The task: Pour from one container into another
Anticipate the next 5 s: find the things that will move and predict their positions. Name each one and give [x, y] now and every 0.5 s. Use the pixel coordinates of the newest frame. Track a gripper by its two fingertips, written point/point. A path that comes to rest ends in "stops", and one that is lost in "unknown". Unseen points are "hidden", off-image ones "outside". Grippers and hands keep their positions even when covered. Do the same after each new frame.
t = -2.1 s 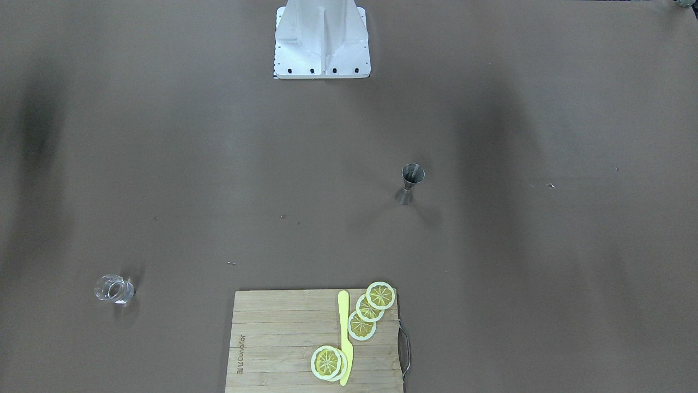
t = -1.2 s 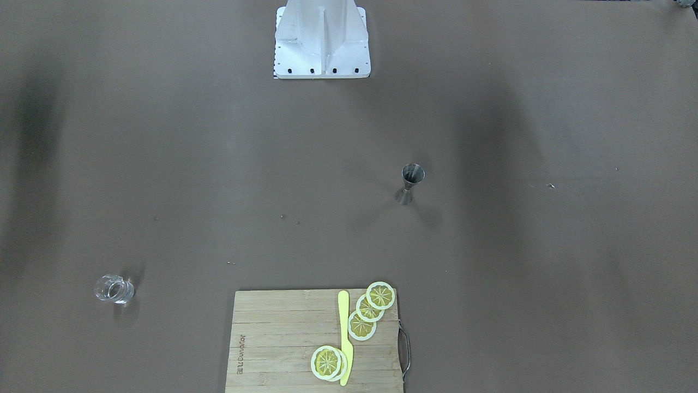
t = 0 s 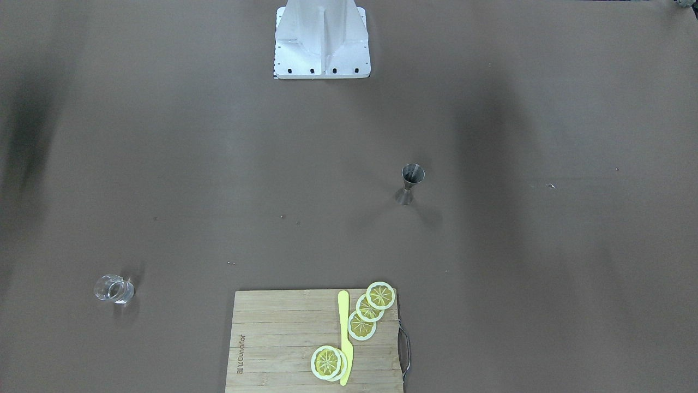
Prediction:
robot's left gripper: outside outside outside outside outside/[664, 159] [609, 190]/[568, 164] [548, 158]/[511, 134] [534, 147]/[497, 127] [527, 139]/[493, 122] [503, 141]/[467, 125] [471, 151]/[434, 136]
robot's right gripper: outside outside outside [17, 251]/outside [44, 234]/[4, 248] [48, 226]/[11, 238] [49, 224]/[12, 236] [53, 215]/[16, 227] [51, 213]/[15, 224] [42, 208]/[1, 222] [29, 199]/outside

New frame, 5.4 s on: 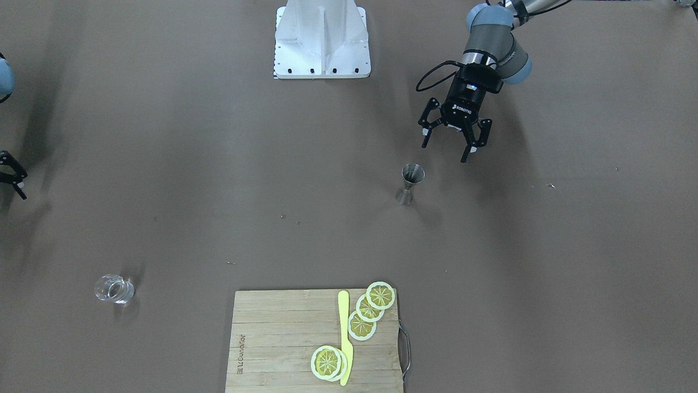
robot's left gripper: [461, 162]/[425, 149] [450, 170]/[414, 157] [437, 176]/[402, 163] [432, 180]/[396, 168] [429, 184]/[394, 171] [426, 190]/[391, 178] [429, 194]/[392, 184] [427, 197]/[392, 188] [426, 200]/[394, 192] stops
robot's right gripper: [23, 199]/outside [16, 208]/outside outside outside outside outside outside outside [3, 237]/outside [28, 239]/outside [32, 220]/outside

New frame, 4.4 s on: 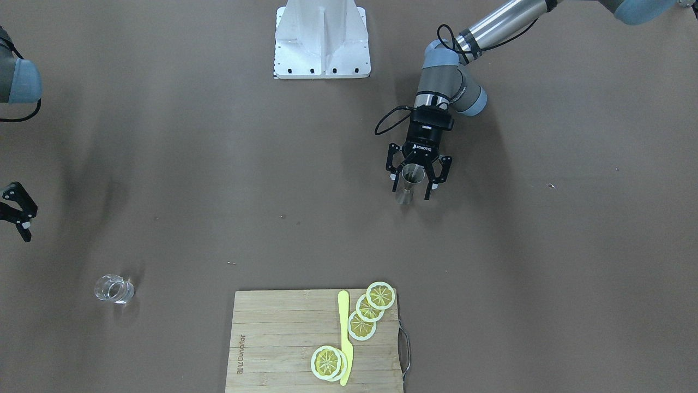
steel jigger: [410, 183] [410, 183] [410, 183] [410, 183] [409, 183] [408, 183] [407, 183] [405, 181] [393, 179] [375, 171] [356, 162]
robot's left gripper: [425, 200]/[395, 193] [424, 200]/[395, 193] [421, 199]/[395, 193] [420, 198]/[396, 192] [416, 197]/[395, 191] [414, 197]/[394, 191] [409, 196]/[400, 194] [407, 195]/[398, 193] [393, 191]/[385, 188] [376, 192]/[367, 188] [359, 186]/[352, 182]
robot's right gripper: [26, 240]/outside [32, 222]/outside [36, 219]/outside [44, 231]/[9, 247] [47, 232]/[14, 247] [84, 237]/[43, 255] [103, 235]/[60, 254] [89, 241]/[44, 260] [106, 248]/[63, 267] [118, 252]/[76, 270] [124, 261]/[83, 279]

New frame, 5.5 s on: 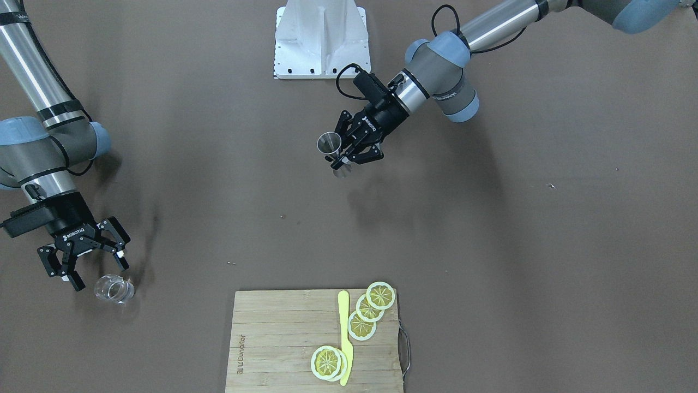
small clear glass cup: [115, 289] [115, 289] [114, 289] [112, 290] [108, 293] [107, 294] [119, 285] [141, 267] [158, 246] [170, 223] [181, 199]
robot's right gripper: [124, 271]/[83, 290] [130, 278]/[89, 297] [131, 281]/[94, 297] [126, 289]/[103, 298] [123, 292]/[101, 301] [118, 294]/[95, 304] [133, 287]/[108, 298] [157, 270]/[132, 280] [176, 241]/[149, 249] [186, 213]/[158, 219] [199, 189]/[172, 195]

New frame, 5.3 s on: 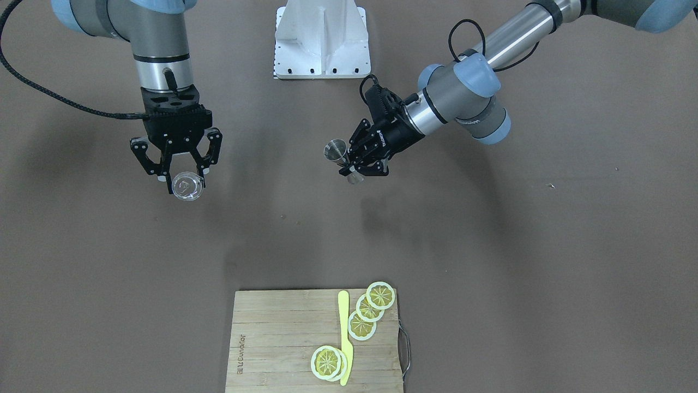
steel jigger: [344, 160] [344, 161] [345, 162] [338, 163] [330, 163] [322, 158] [315, 152] [308, 148] [304, 152] [299, 152] [294, 153]
small clear glass cup: [188, 187] [207, 169] [227, 151] [241, 141] [253, 133] [255, 131] [256, 129] [257, 127] stops
robot's left gripper: [340, 173]/[339, 166] [341, 173]/[339, 165] [341, 174]/[339, 167] [337, 179]/[335, 172] [328, 177]/[326, 169] [322, 172]/[321, 165] [307, 159]/[305, 152] [306, 161]/[305, 154] [303, 164]/[301, 157] [297, 166]/[295, 159] [292, 166]/[291, 159]
robot's right gripper: [201, 187]/[174, 192] [210, 170]/[182, 174] [236, 154]/[210, 158] [256, 140]/[233, 144] [265, 134]/[244, 138] [266, 133]/[247, 137] [273, 133]/[255, 137] [265, 129]/[248, 132] stops

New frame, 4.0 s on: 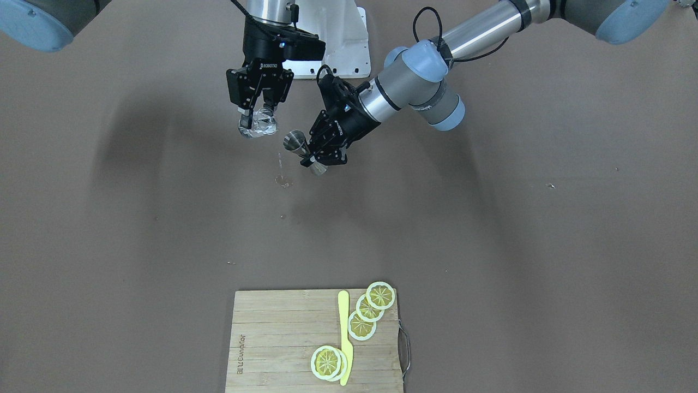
steel jigger: [304, 152] [299, 152] [294, 153] [291, 152] [290, 152] [289, 151] [292, 151] [297, 151] [332, 152] [373, 151] [423, 147]
small clear glass cup: [258, 123] [259, 123] [259, 123] [259, 124] [257, 125] [255, 126] [244, 138] [231, 152] [197, 200] [160, 236] [118, 256]
robot's left gripper: [303, 164]/[301, 158] [297, 166]/[295, 159] [292, 166]/[290, 159] [288, 165]/[286, 158] [287, 163]/[285, 156] [287, 164]/[285, 157] [288, 164]/[286, 157] [295, 165]/[293, 158] [328, 167]/[326, 160] [371, 167]/[368, 160] [418, 164]/[414, 158]
robot's right gripper: [266, 125]/[248, 128] [270, 125]/[251, 128] [269, 125]/[251, 128] [267, 125]/[250, 128] [264, 125]/[247, 128] [264, 127]/[245, 130] [265, 130]/[243, 134] [243, 153]/[218, 159] [212, 199]/[186, 206] [175, 241]/[149, 249] [134, 255]/[109, 263]

